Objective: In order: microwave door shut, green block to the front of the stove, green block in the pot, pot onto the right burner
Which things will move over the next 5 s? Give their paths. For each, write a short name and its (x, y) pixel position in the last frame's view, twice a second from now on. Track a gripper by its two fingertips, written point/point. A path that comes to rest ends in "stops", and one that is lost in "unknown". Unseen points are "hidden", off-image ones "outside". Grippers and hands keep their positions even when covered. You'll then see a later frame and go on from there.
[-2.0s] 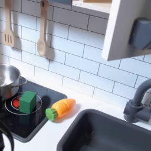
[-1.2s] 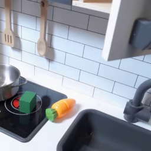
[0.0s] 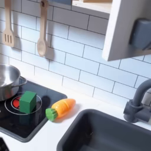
gripper: outside outside outside outside (49, 139)/(88, 143) (59, 118)/(95, 117) (55, 104)/(84, 98) (64, 97)/(92, 88) (57, 102)/(101, 100) (39, 99)/(88, 111) (43, 91)/(92, 97)

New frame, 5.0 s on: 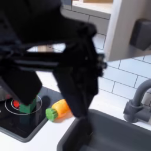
white microwave door: (129, 28) (129, 28) (129, 28) (131, 27) (133, 26) (133, 18) (133, 10) (132, 4) (124, 5) (120, 5) (120, 5)
gripper: (43, 91)/(92, 97) (54, 85)/(102, 87) (64, 93)/(111, 95) (87, 100)/(133, 104) (94, 89)/(140, 91) (81, 76)/(123, 77) (73, 65)/(111, 64) (72, 59)/(105, 58) (77, 66)/(105, 65) (64, 64)/(92, 63) (64, 64)/(92, 63)

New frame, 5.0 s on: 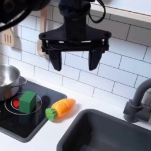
gripper: (64, 64)/(92, 63) (64, 64)/(92, 63) (60, 68)/(87, 67) (51, 79)/(79, 80) (47, 87)/(74, 88) (46, 90)/(71, 91) (42, 93)/(65, 94) (42, 93)/(65, 94) (41, 93)/(64, 93) (38, 99)/(58, 99) (33, 97)/(54, 98)

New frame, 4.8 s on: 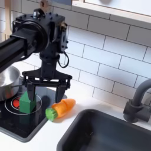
gripper: (35, 97)/(56, 98) (30, 97)/(51, 98) (27, 101)/(47, 102) (29, 104)/(49, 106) (37, 104)/(58, 108) (43, 102)/(64, 109) (43, 101)/(64, 105) (42, 100)/(62, 103) (42, 100)/(62, 104) (42, 104)/(61, 108) (41, 106)/(61, 110)

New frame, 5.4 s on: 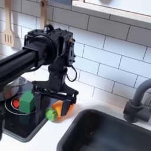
green block: (28, 102) (28, 102) (28, 102) (28, 102) (28, 102) (19, 103) (3, 104) stops
orange toy carrot: (60, 109) (60, 109) (59, 108) (60, 106) (64, 101) (66, 100) (67, 100) stops
steel pot: (8, 82) (8, 82) (8, 82) (8, 82) (8, 82) (7, 81) (5, 80) stops
gripper: (42, 107)/(62, 112) (43, 106)/(63, 110) (43, 107)/(62, 111) (43, 108)/(62, 112) (43, 107)/(62, 110) (30, 98)/(49, 98) (22, 91)/(42, 89) (17, 86)/(38, 85) (10, 84)/(32, 83) (6, 82)/(27, 80) (8, 78)/(28, 75)

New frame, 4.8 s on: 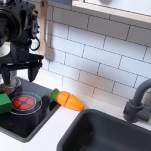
gripper: (8, 80)/(28, 77) (9, 74)/(28, 71) (8, 74)/(28, 72) (2, 82)/(24, 79) (1, 96)/(24, 93) outside/(17, 102) outside outside stops

